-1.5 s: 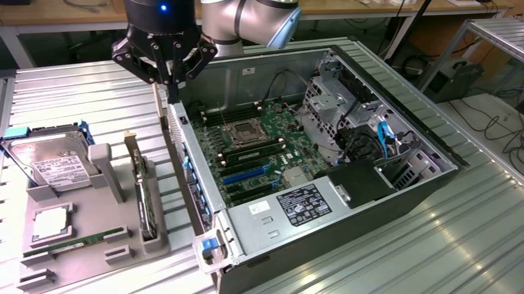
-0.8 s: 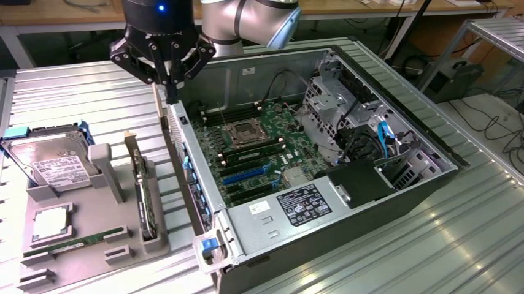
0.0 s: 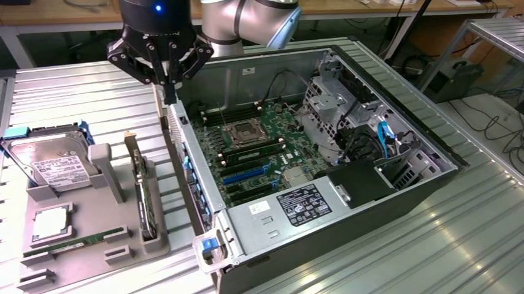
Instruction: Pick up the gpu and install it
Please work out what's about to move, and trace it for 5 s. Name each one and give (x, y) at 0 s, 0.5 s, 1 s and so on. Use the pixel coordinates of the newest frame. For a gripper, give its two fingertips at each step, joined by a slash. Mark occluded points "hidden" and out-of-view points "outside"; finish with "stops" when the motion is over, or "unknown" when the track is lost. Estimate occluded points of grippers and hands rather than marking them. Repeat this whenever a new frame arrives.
gripper: (171, 99)/(170, 100) (169, 100)/(169, 100) (168, 100)/(168, 100) (167, 100)/(166, 100) (165, 100)/(165, 100) (164, 101)/(163, 101) (162, 101)/(162, 101) (160, 101)/(160, 101) (162, 114)/(162, 114) (164, 120)/(164, 120) (165, 121)/(164, 122)

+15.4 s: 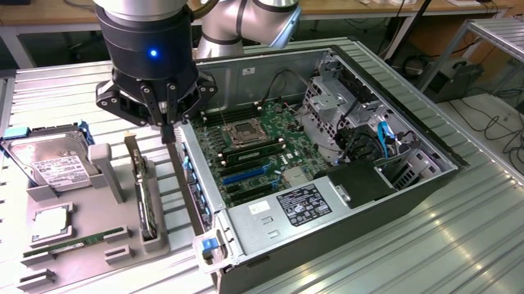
gripper: (170, 138)/(169, 138) (170, 139)/(170, 139) (170, 140)/(170, 140) (171, 141)/(170, 141) (171, 142)/(171, 142) (171, 143)/(171, 143) (172, 144)/(171, 144) stops

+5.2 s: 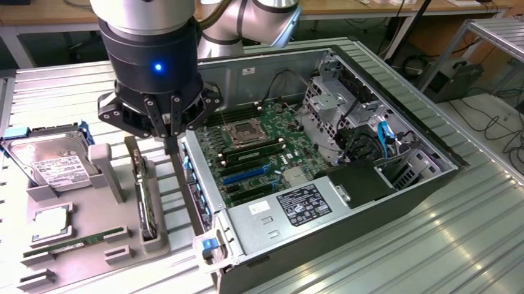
gripper: (173, 148)/(173, 148) (173, 149)/(173, 149) (173, 150)/(173, 150) (174, 151)/(173, 151) (174, 151)/(174, 152) (174, 152)/(174, 152) (175, 153)/(174, 153) (175, 154)/(174, 155) (176, 156)/(175, 156) (175, 157)/(175, 157) (169, 159)/(168, 159)

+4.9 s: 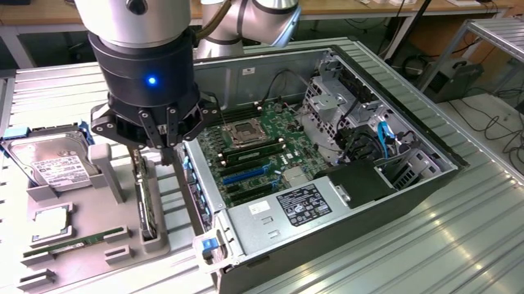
gripper: (170, 158)/(170, 158) (163, 160)/(163, 160) (160, 161)/(159, 161) (160, 161)/(159, 161) (160, 161)/(159, 161) (163, 161)/(155, 162) (171, 159)/(147, 164) (173, 158)/(145, 164) (171, 159)/(144, 165) (168, 161)/(141, 166) (168, 162)/(140, 167)

